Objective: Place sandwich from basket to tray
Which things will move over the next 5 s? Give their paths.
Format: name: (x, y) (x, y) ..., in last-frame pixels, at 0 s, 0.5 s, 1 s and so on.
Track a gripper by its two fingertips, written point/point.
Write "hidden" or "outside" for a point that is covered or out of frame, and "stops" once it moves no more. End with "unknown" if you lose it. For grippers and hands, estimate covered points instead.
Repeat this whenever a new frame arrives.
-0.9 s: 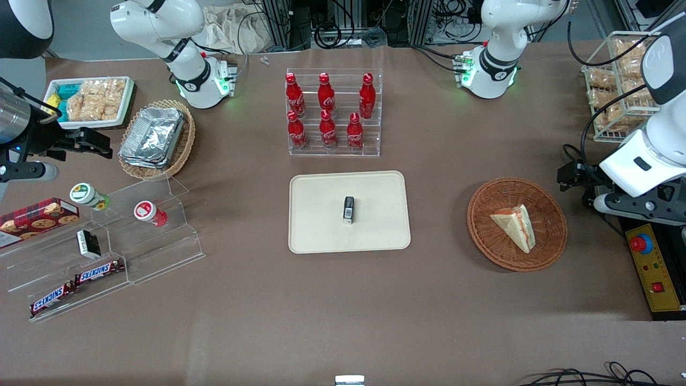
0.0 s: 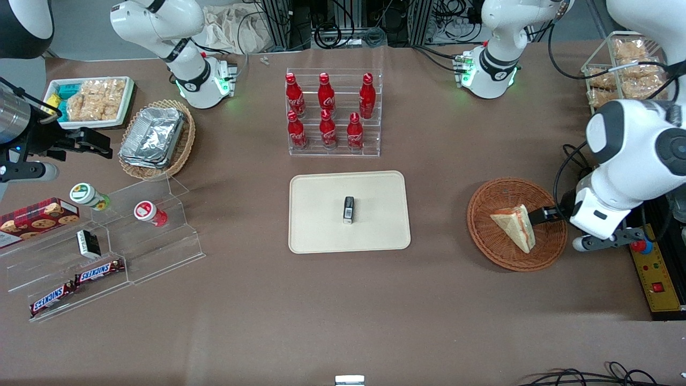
triangular sandwich: (516, 226) (516, 226) (516, 226) (515, 231) (524, 230) (524, 217) hidden hidden hidden hidden (388, 222)
gripper: (533, 227)/(566, 221) (521, 229)/(545, 214) (509, 231)/(529, 214) (507, 231)/(519, 220) (521, 229)/(527, 224) (499, 204)/(506, 201) (403, 201)/(410, 201) (390, 212)/(396, 212) (381, 212)/(397, 212) (396, 221)/(430, 220) (482, 201)/(522, 200)

